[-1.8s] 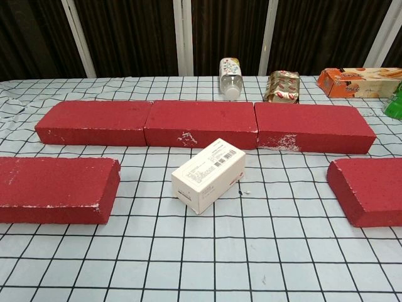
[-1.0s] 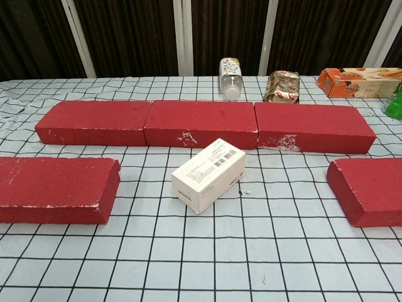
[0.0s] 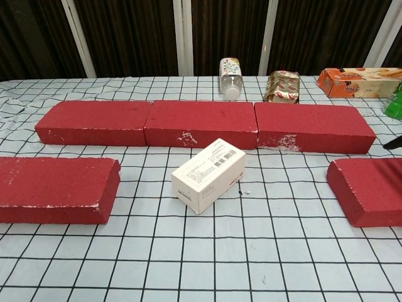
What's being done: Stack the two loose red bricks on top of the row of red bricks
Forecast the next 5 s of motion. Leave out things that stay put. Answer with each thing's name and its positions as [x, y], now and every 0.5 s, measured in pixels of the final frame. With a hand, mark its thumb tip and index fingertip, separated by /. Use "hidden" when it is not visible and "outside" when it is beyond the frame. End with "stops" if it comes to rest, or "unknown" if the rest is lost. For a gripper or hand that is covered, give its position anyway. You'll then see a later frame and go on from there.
red brick: [401, 191] [401, 191] [401, 191] [401, 191] [401, 191] [398, 191] [381, 143] [339, 107] [279, 97] [253, 99] [252, 102]
right robot hand: [401, 201]/[384, 147] [401, 201]/[372, 146] [401, 204]/[366, 149] [401, 210]/[362, 154] [401, 212]/[360, 156] [401, 211]/[358, 157] [386, 163]/[338, 113] [331, 123]/[296, 82] [265, 109]/[244, 73] [240, 110]/[224, 75] [239, 113]/[223, 78]

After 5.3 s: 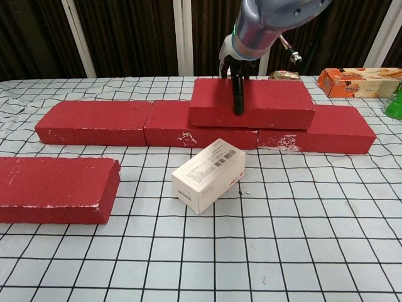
right robot hand: [239, 115]/[224, 80] [238, 116]/[223, 82] [239, 117]/[224, 82] [239, 116]/[224, 82] [241, 116]/[224, 82] [240, 117]/[224, 81] [238, 115]/[222, 80] [239, 91]/[223, 48] outside outside outside

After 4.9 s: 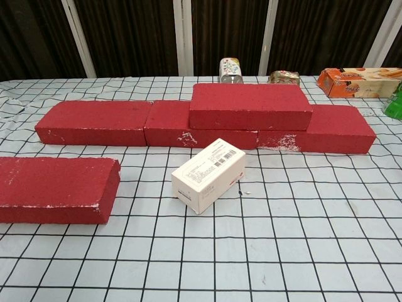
red brick: [45, 190] [45, 190] [45, 190] [45, 190] [46, 189] [46, 189] [49, 186] [55, 151] [64, 103] [83, 85] [108, 90]
left robot hand: outside [0, 192]/[1, 130] [0, 187]/[45, 126] [4, 206]/[61, 144] [16, 209]/[71, 149] [16, 211]/[72, 154] [22, 210]/[75, 152] [29, 171]/[79, 120] [41, 118]/[86, 74] [67, 99]/[102, 58] [94, 101]/[127, 64]

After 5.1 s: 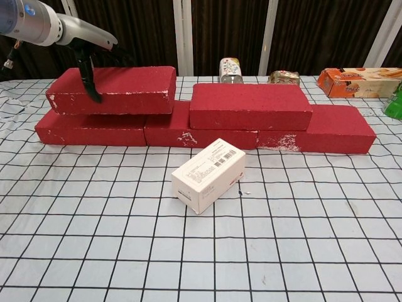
red brick: [113, 91] [124, 95] [131, 100] [133, 101] [132, 104] [134, 105] [134, 103] stops
left robot hand: [100, 101]/[133, 65] [111, 106]/[143, 71] [118, 110]/[151, 76] [121, 111]/[154, 78] [120, 114]/[153, 82] [123, 115]/[155, 83] [123, 114]/[154, 81] [123, 114]/[154, 81] [125, 115]/[157, 81] [126, 111]/[158, 76] [104, 92]/[131, 52]

